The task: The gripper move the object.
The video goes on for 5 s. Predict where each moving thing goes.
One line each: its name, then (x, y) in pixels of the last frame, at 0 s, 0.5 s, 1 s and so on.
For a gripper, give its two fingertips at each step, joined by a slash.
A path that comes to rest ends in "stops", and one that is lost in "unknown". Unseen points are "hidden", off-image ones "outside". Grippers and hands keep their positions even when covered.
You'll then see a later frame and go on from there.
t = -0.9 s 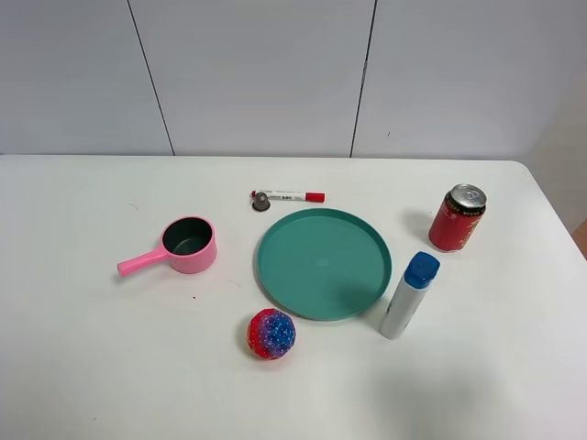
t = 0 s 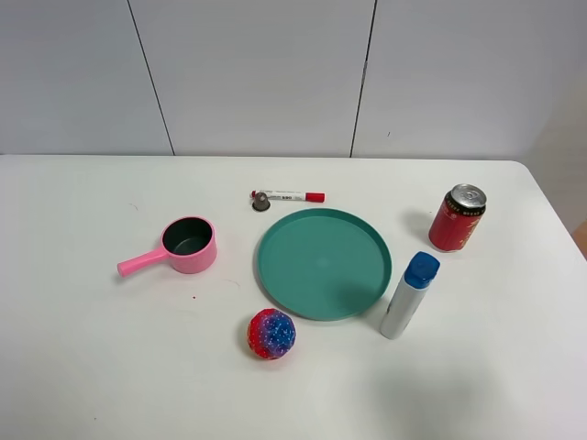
red and blue speckled ball: (271, 334) (271, 334) (271, 334) (271, 334) (271, 334) (271, 334) (271, 334) (271, 334) (271, 334) (281, 317) (290, 300)
black robot gripper: outside outside (194, 309)/(191, 297) (214, 319)/(209, 304) (252, 341)/(240, 318) (281, 355)/(262, 322) (295, 357)/(267, 318) (297, 359)/(267, 319) (293, 363)/(269, 320) (300, 341)/(276, 303) (306, 319)/(283, 287)

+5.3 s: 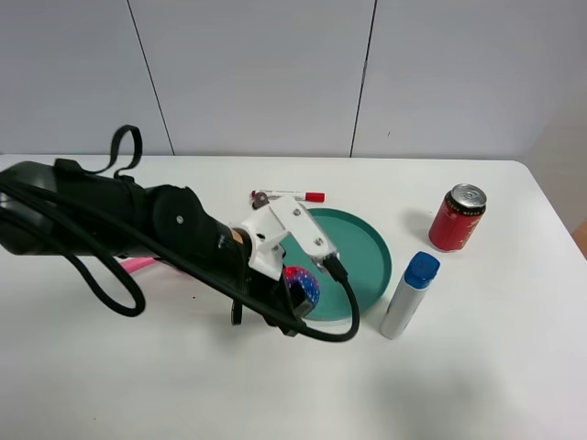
red and blue speckled ball: (295, 291) (242, 218) (185, 201) (187, 228) (188, 237) (189, 239) stops
black robot gripper: (310, 307)/(287, 278) (256, 232)/(239, 206) (196, 214)/(184, 191) (200, 238)/(186, 218) (206, 240)/(198, 219) (176, 166)/(170, 152) outside outside outside outside outside

